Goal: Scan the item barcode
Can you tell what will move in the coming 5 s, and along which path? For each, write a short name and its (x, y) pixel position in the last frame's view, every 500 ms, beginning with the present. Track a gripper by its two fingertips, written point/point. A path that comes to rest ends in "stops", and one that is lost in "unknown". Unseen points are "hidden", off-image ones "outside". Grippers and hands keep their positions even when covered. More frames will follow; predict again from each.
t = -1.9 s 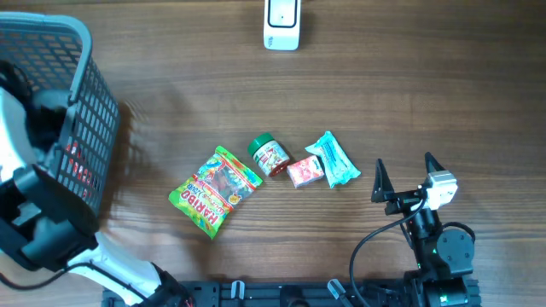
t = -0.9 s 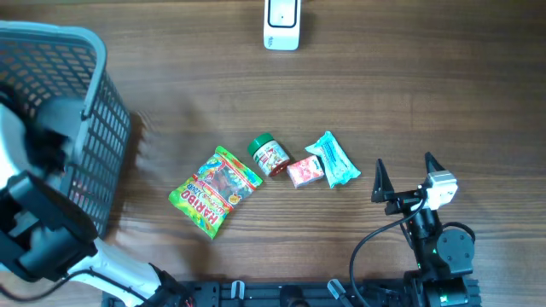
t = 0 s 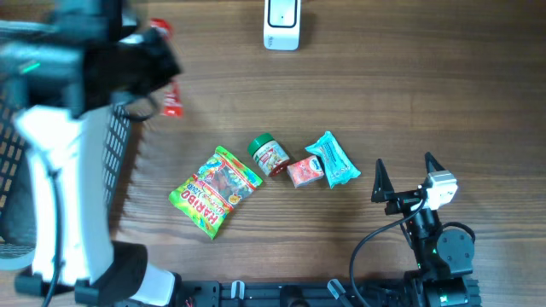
red stick sachet: (167, 68) (195, 112) (223, 155) (233, 170) (232, 166) stops
robot's left gripper: (169, 70)/(170, 70) (226, 100)/(226, 100) (232, 146)/(232, 146) (227, 172)/(243, 152) (182, 99)/(224, 74) (100, 116)/(156, 83) (131, 188)/(177, 167) (142, 185)/(190, 164) (169, 148)/(222, 145) (152, 129)/(202, 121) (129, 130)/(181, 122)

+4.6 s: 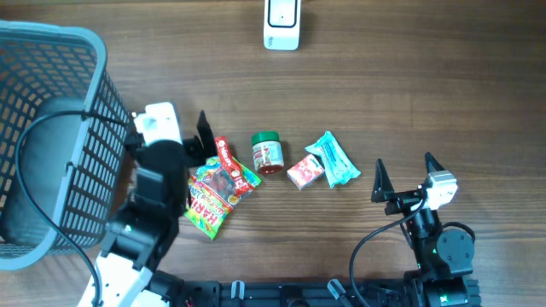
robot's left gripper: (151, 120)/(200, 113) (118, 135)/(171, 126) (120, 164)/(169, 154) (123, 172)/(171, 159) (144, 169)/(191, 166) (149, 174)/(194, 170) (152, 184)/(196, 179) (154, 196)/(198, 191) stops
robot's right gripper: (379, 160)/(424, 153) (379, 160)/(424, 153) (379, 160)/(424, 153) (370, 165)/(415, 145) (350, 146)/(389, 124) (311, 116)/(338, 112) (274, 133)/(315, 131) (249, 143)/(289, 140) (247, 156)/(286, 150) (257, 162)/(286, 158) (250, 164)/(275, 159)

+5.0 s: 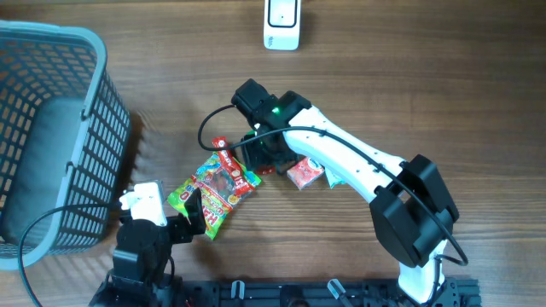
green-lidded jar: (259, 153) (265, 175) (247, 197) (248, 179) (250, 160) (252, 142) (266, 82) (270, 59) (274, 36) (277, 14) hidden
robot's right gripper: (250, 164)/(275, 159) (254, 187)/(280, 183) (237, 209)/(260, 205) (225, 205)/(237, 204) (251, 176)/(260, 180) (248, 152)/(264, 146) (258, 95)/(282, 86) (284, 49)/(309, 44) (276, 15)/(302, 9) (275, 21)/(300, 16) (308, 37)/(335, 35)

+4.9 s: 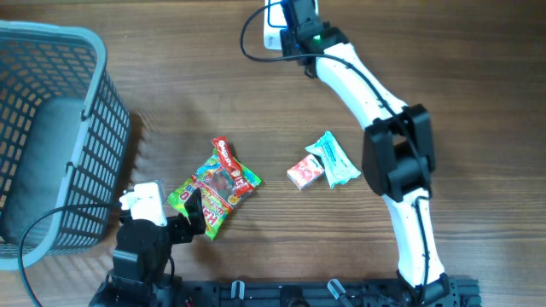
green-lidded jar: hidden hidden (529, 98) (534, 126) (536, 129) stops
teal wipes packet: (333, 159) (333, 159) (333, 159) (333, 159) (333, 159) (333, 159) (336, 160) (320, 167) (279, 162) (248, 147) (264, 72)
small pink tissue pack: (305, 171) (305, 171) (305, 171) (305, 171) (305, 171) (305, 171) (303, 170) (286, 173) (276, 176) stops
robot's right gripper: (295, 39)/(321, 35) (421, 38)/(449, 47) (519, 96)/(542, 114) (511, 97)/(543, 125) (353, 96)/(398, 101) (315, 156)/(355, 151) (323, 154)/(342, 151) (336, 160)/(337, 160) (271, 171)/(272, 171) (244, 139)/(245, 140) (264, 70)/(266, 70)

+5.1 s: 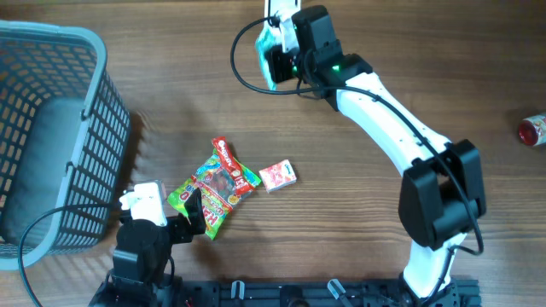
teal wipes packet: (269, 55) (263, 5) hidden (387, 58) (461, 104) (484, 119) stops
robot's right gripper: (268, 52)/(270, 51) (269, 6)/(270, 6) (278, 10)/(279, 9) (367, 40)/(369, 39) (482, 93)/(483, 94) (452, 93)/(489, 112) (308, 124)/(318, 122) (250, 187)/(259, 185) (247, 190)/(281, 167) (258, 183)/(292, 161) (265, 186)/(292, 168)

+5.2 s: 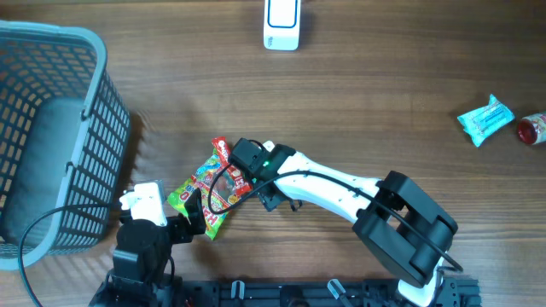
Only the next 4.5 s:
small pink tissue pack: hidden hidden hidden (270, 121) (256, 129) (286, 96) hidden hidden hidden (282, 11)
robot's right gripper: (274, 194)/(298, 179) (305, 161)/(306, 161) (308, 153)/(309, 153) (280, 136)/(281, 136) (260, 150)/(260, 149) (294, 109)/(294, 109) (316, 27)/(316, 27) (314, 6)/(314, 6) (299, 18)/(299, 17) (317, 27)/(317, 27)

